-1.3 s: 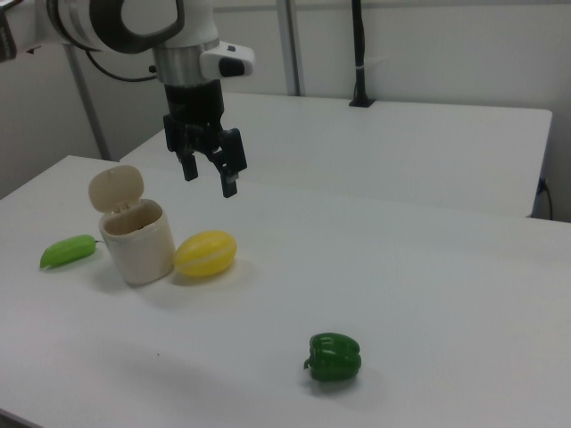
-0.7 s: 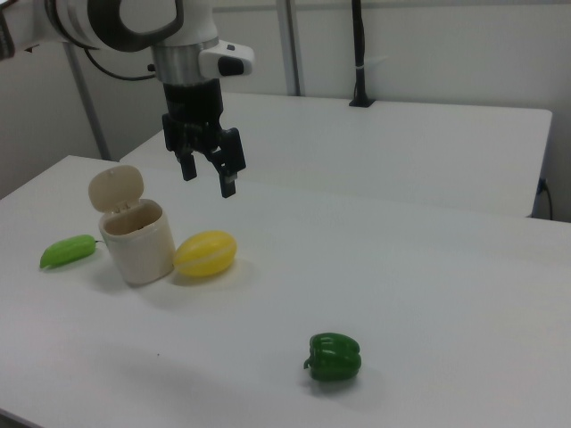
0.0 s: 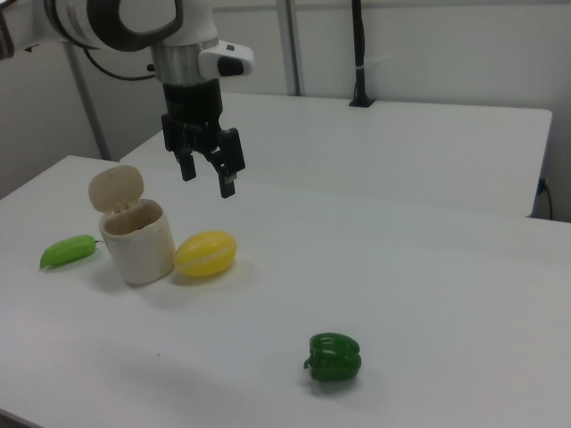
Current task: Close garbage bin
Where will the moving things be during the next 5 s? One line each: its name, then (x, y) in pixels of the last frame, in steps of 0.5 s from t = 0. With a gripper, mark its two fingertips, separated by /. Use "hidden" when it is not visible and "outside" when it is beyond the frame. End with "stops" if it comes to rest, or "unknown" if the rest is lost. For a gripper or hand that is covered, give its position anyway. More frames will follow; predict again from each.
gripper: (228, 195)/(193, 180) (228, 195)/(193, 180) (228, 199)/(193, 184) (228, 199)/(193, 184) (226, 198)/(191, 183) (210, 184)/(176, 170) (159, 167)/(153, 165) (138, 141)/(138, 141) (113, 134)/(113, 134) (117, 164)/(116, 164) (125, 178)/(125, 178)

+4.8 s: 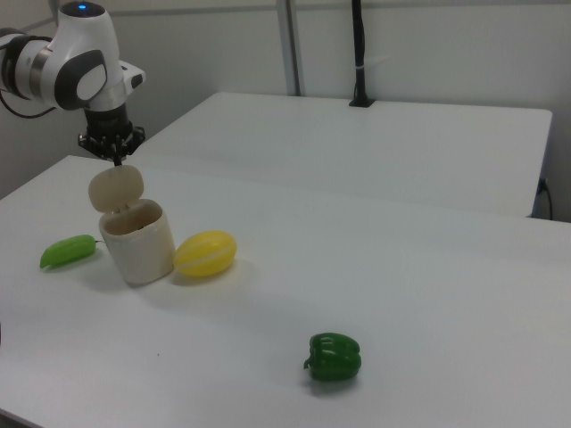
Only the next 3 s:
beige garbage bin lid: (116, 188) (121, 198) (127, 208) (130, 214) stops
gripper: (121, 169)/(120, 169) (130, 190)/(129, 190) (141, 206)/(140, 206) (144, 224)/(143, 224) (144, 223)/(143, 223) (141, 189)/(140, 189) (198, 187)/(182, 182)

